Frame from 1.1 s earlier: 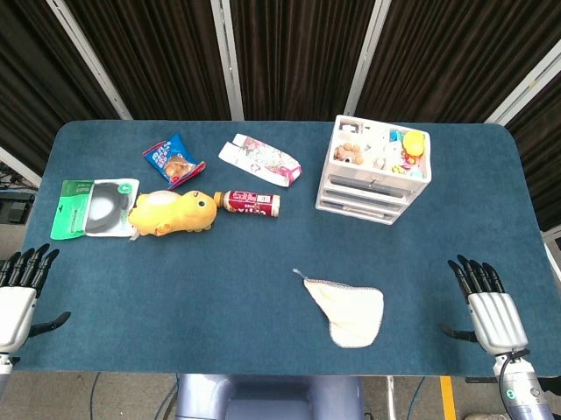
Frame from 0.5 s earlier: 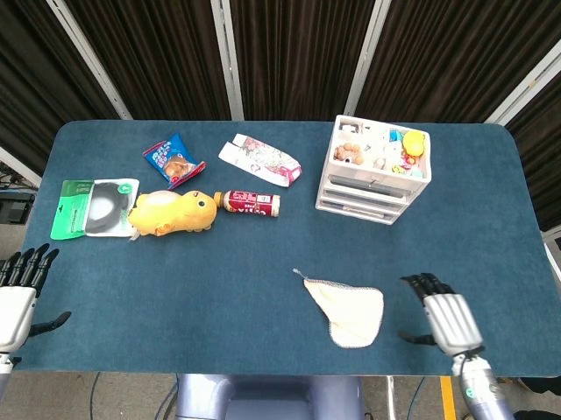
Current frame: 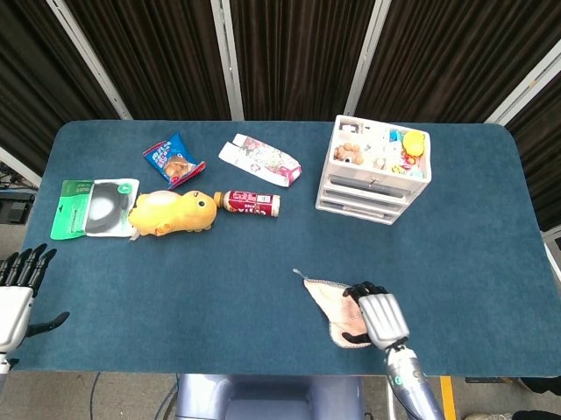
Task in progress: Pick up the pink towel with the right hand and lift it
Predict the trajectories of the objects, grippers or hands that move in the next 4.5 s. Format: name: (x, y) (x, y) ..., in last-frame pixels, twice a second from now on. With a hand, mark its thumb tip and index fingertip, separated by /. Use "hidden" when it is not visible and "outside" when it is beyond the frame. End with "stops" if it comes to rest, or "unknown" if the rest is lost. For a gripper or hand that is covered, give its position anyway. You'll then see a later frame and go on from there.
pink towel: (349, 310) (348, 311) (344, 306) (350, 277) (363, 250) (364, 250) (361, 248) (361, 250) (359, 254) (357, 255)
right robot hand: (343, 334)/(344, 295) (338, 328)/(339, 294) (338, 312)/(340, 285) (348, 275)/(354, 250) (366, 237)/(378, 221) (369, 228)/(381, 220) (366, 226)/(379, 218) (365, 228)/(378, 220) (362, 233)/(375, 224) (359, 235)/(372, 226)

